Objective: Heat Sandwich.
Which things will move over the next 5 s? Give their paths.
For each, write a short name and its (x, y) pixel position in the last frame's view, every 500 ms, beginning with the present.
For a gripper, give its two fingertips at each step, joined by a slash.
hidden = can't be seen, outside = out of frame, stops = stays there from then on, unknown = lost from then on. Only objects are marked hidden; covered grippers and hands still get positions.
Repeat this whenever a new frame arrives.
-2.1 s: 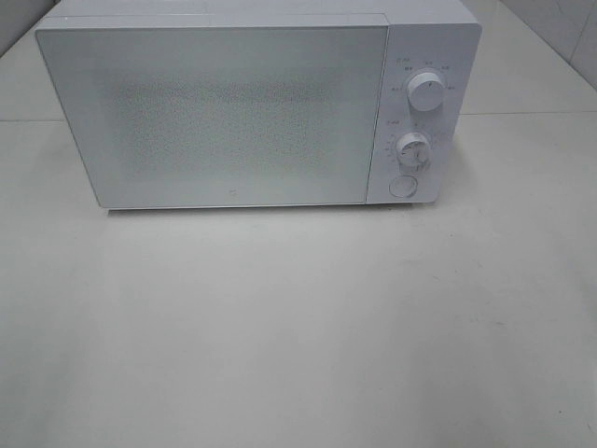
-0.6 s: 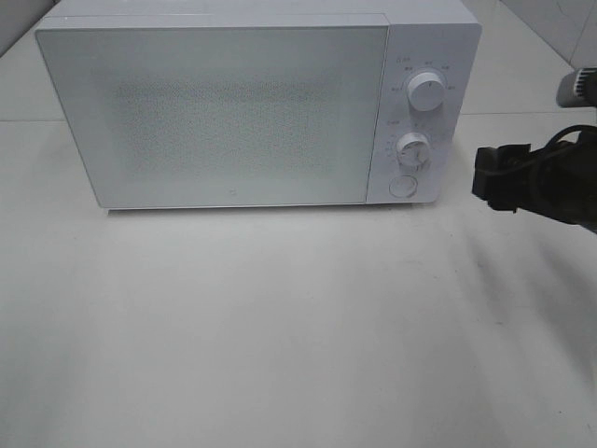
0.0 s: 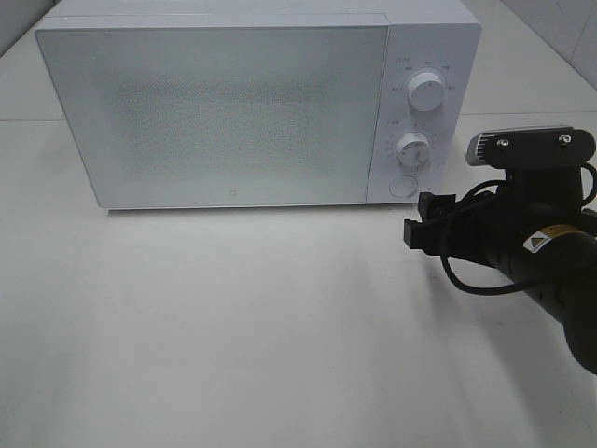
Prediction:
black robot gripper: (422, 202)/(429, 200) (418, 202)/(425, 200) (432, 202)/(436, 204) (445, 202)/(446, 208) (451, 203)/(451, 210) (444, 195)/(444, 202) (426, 187)/(426, 194) (411, 184)/(411, 191) (402, 182)/(402, 189) (398, 181)/(398, 188) (395, 180)/(395, 187)

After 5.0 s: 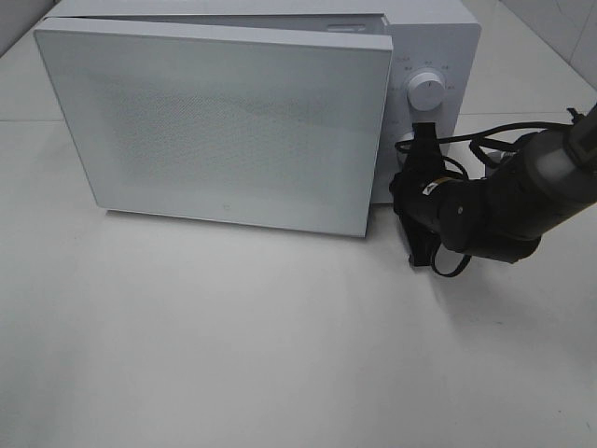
white microwave door: (219, 127) (190, 155) (160, 183) (136, 205) stops
black robot gripper: (395, 180)/(395, 187) (395, 180)/(395, 187) (395, 181)/(395, 187) (398, 180)/(398, 187) (412, 184)/(413, 190) (420, 204)/(422, 209) (427, 231)/(431, 235) (448, 239)/(454, 242) (459, 239)/(465, 238) (461, 244)/(467, 233) (467, 259)/(481, 223)

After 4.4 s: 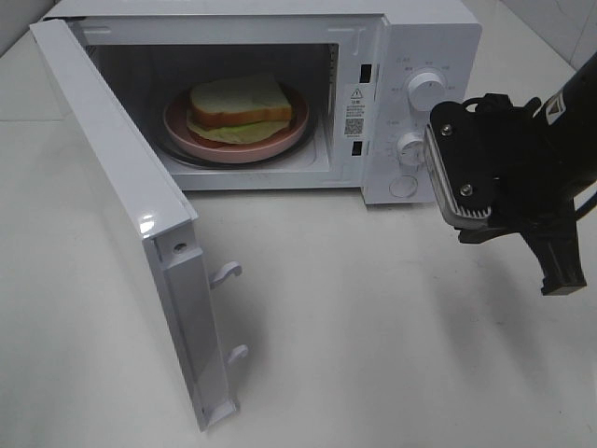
black robot gripper: (460, 241)/(465, 235) (466, 256)/(478, 225) (472, 271)/(492, 215) (451, 242)/(470, 180) (412, 212)/(426, 154) (368, 191)/(381, 138) (321, 181)/(332, 131) (288, 180)/(298, 132) (264, 180)/(273, 134) (243, 178)/(254, 135) (240, 171)/(248, 139)

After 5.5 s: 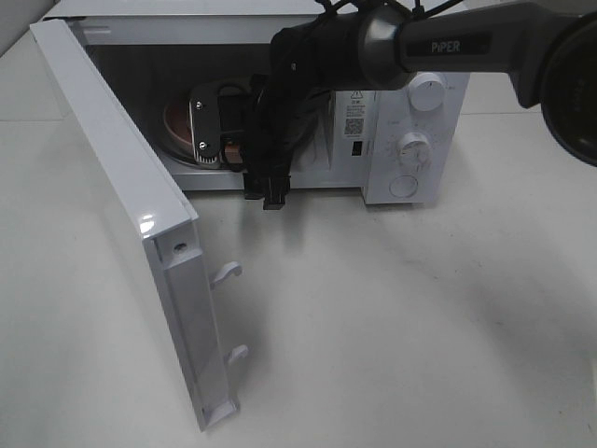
pink plate with sandwich: (236, 120) (243, 123) (250, 126) (252, 132) (249, 143) (249, 152) (257, 160) (288, 175) (330, 192) (391, 222) (454, 237)
black robot gripper: (245, 161)/(248, 147) (251, 163)/(254, 151) (257, 166)/(259, 154) (264, 172)/(267, 161) (272, 181)/(275, 170) (284, 189)/(288, 178) (305, 195)/(310, 184) (345, 213)/(350, 201) (394, 236)/(400, 223) (459, 282)/(466, 267) (521, 304)/(528, 287)

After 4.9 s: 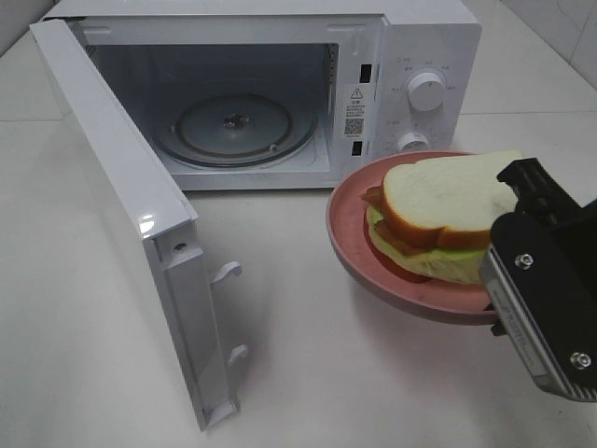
pink plate with sandwich: (443, 236) (524, 239) (572, 247) (588, 253) (588, 228) hidden hidden hidden hidden (590, 271) (590, 271)
black robot gripper: (511, 304)/(519, 287) (583, 301)/(589, 286) outside outside (588, 245)/(591, 231) (592, 240)/(595, 228) (593, 247)/(595, 236) (589, 256)/(592, 245) (580, 269)/(585, 258) (572, 275)/(578, 265) (564, 280)/(575, 269)

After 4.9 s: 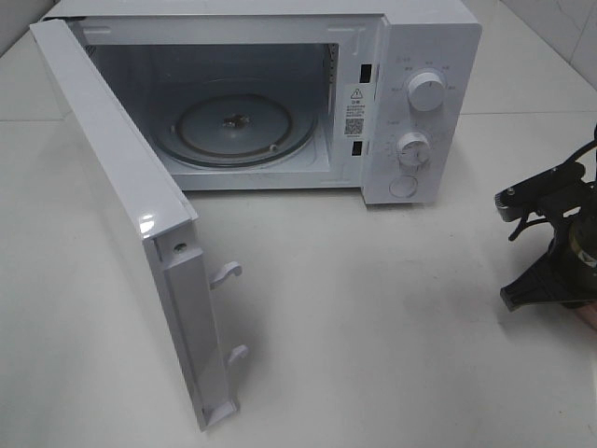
black robot gripper: (567, 280)/(576, 268) (551, 281)/(574, 271) (551, 280)/(581, 275) (565, 278)/(594, 278) outside outside outside outside outside outside outside

